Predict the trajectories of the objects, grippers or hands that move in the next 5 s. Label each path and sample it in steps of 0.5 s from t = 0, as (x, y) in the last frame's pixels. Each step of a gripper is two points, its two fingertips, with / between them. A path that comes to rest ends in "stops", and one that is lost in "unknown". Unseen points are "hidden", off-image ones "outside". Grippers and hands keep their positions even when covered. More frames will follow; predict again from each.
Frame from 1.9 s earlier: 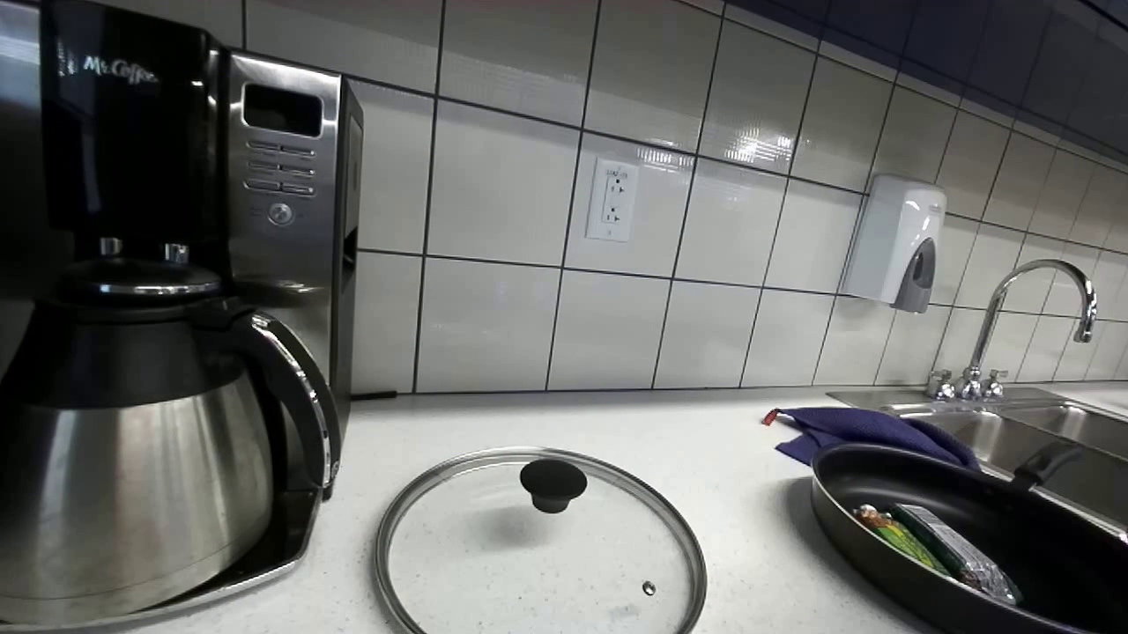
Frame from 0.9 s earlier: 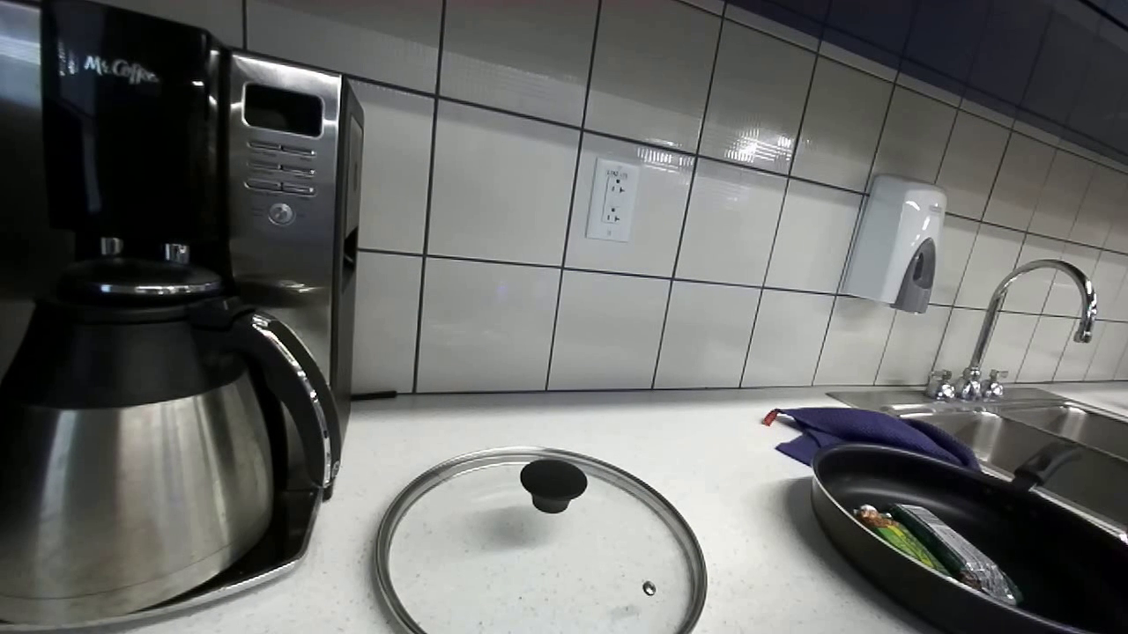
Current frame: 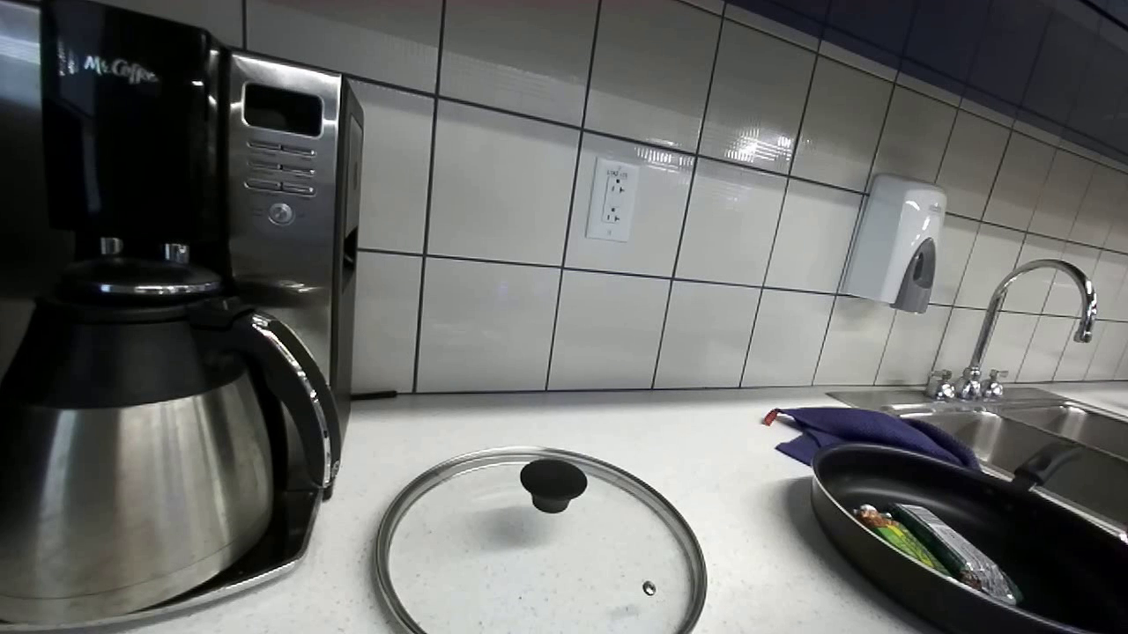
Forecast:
purple protein bar: hidden hidden hidden hidden hidden hidden hidden hidden hidden (1117, 477) (1094, 461)
gripper: outside outside outside outside outside outside outside outside outside outside (1113, 461)/(1103, 458)

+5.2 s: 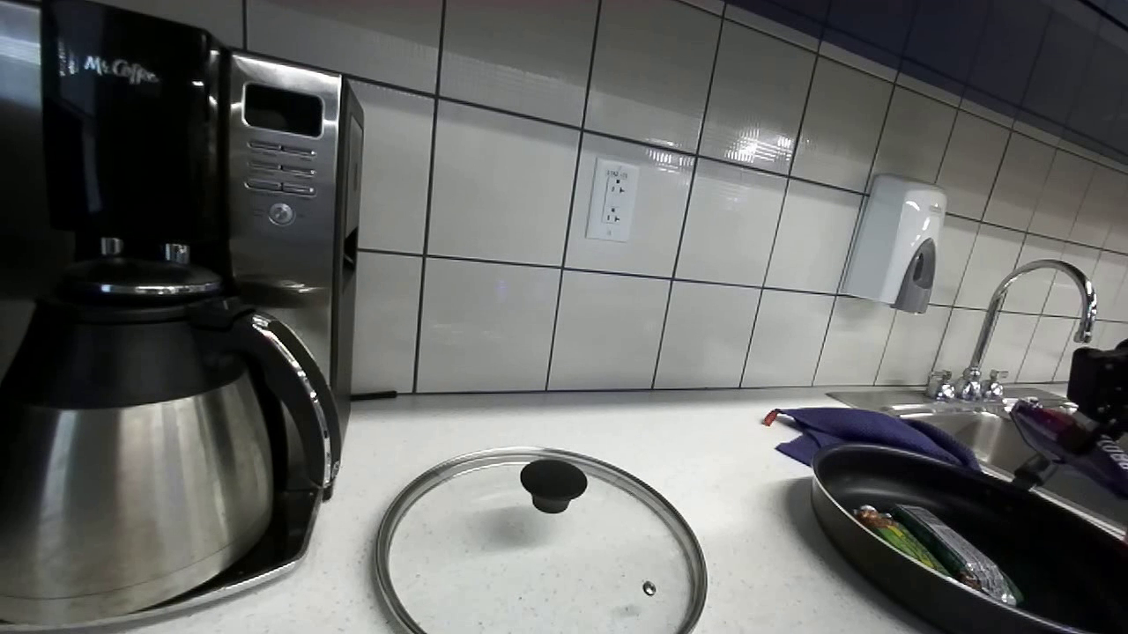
purple protein bar: (1080, 451) (1054, 476) (1051, 501) (1049, 527) (1015, 558) stops
gripper: (1081, 453)/(1071, 450) (1049, 474)/(1040, 471) (1054, 502)/(1045, 499) (1056, 510)/(1043, 506) (1075, 503)/(1025, 488) (1047, 453)/(992, 447) (964, 414)/(917, 412) (877, 394)/(832, 395) (783, 394)/(738, 398) (726, 402)/(681, 413) (724, 401)/(679, 412)

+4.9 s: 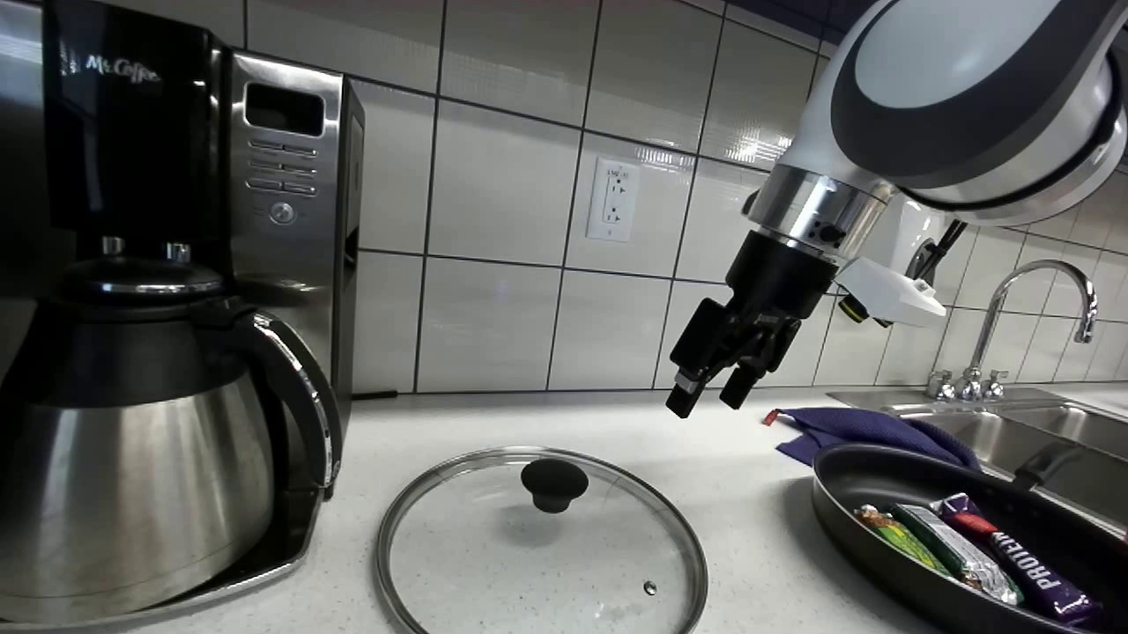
glass lid with black knob: (539, 555) (539, 555) (539, 555) (539, 555) (539, 555) (539, 555) (539, 555) (539, 555) (541, 555) (541, 552) (537, 518)
gripper: (724, 401)/(679, 412) (704, 396)/(665, 415) (636, 403)/(597, 430) (568, 420)/(529, 453) (574, 437)/(541, 476) (563, 449)/(529, 490) (565, 461)/(534, 506) (564, 465)/(536, 506) (561, 474)/(539, 505) (561, 472)/(540, 503) (555, 442)/(533, 469)

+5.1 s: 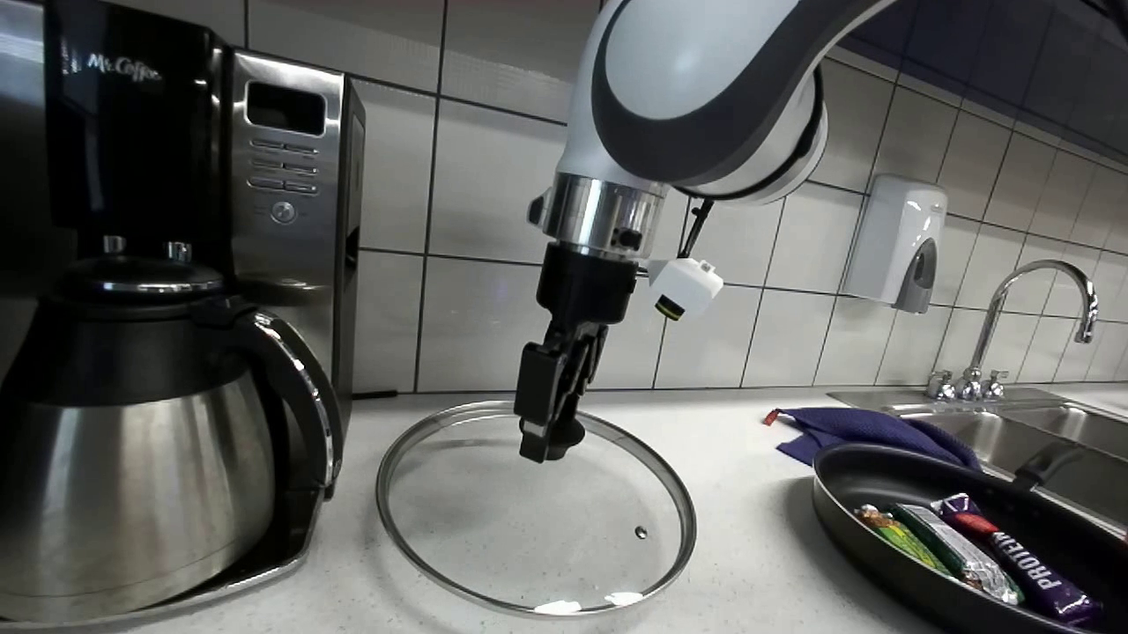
glass lid with black knob: (536, 507) (564, 489) (624, 491) (689, 497) (765, 486) (836, 499) (938, 508) (991, 515) (1011, 509) (1008, 512) (1015, 520)
gripper: (557, 428)/(535, 455) (579, 408)/(561, 434) (631, 411)/(617, 437) (690, 416)/(676, 442) (759, 400)/(742, 424) (826, 412)/(805, 434) (927, 428)/(905, 446) (997, 439)/(976, 455) (1007, 435)/(991, 449) (1001, 438)/(987, 452) (1011, 451)/(996, 464)

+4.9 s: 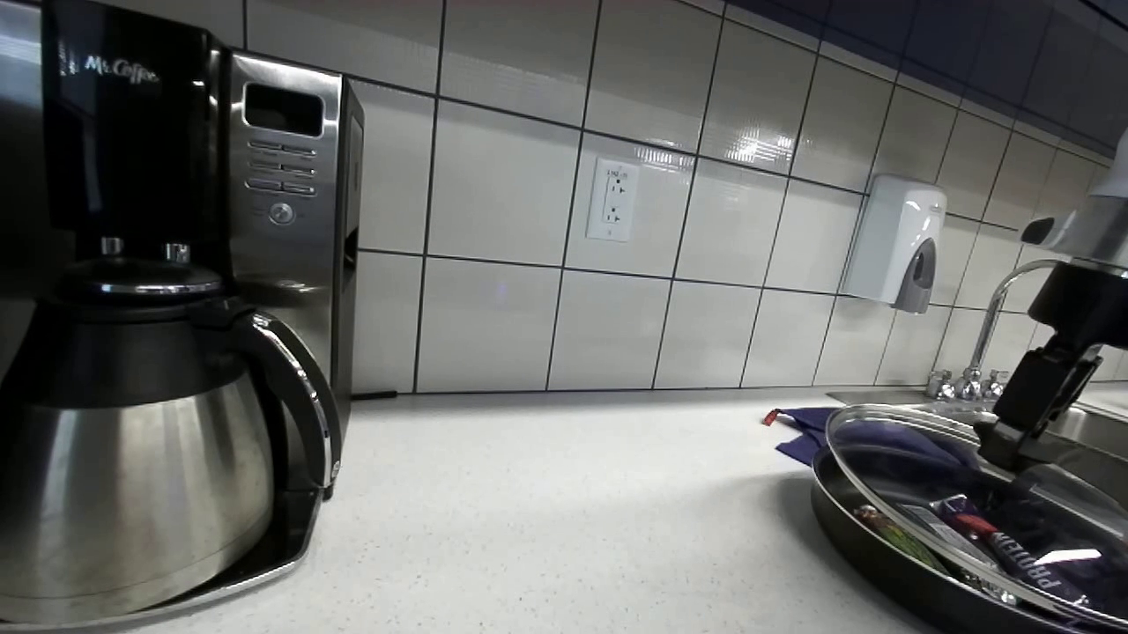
glass lid with black knob: (1012, 518) (1020, 524) (1016, 518) (1011, 519) (1011, 523) (1002, 535) (992, 544) stops
gripper: (1008, 447)/(994, 461) (1014, 452)/(998, 464) (1007, 451)/(989, 460) (1002, 451)/(985, 461) (1002, 454)/(986, 464) (1003, 458)/(987, 469) (1006, 439)/(982, 453) (999, 431)/(977, 446) (1030, 423)/(1001, 442) (1101, 433)/(1066, 447) (1122, 435)/(1086, 444)

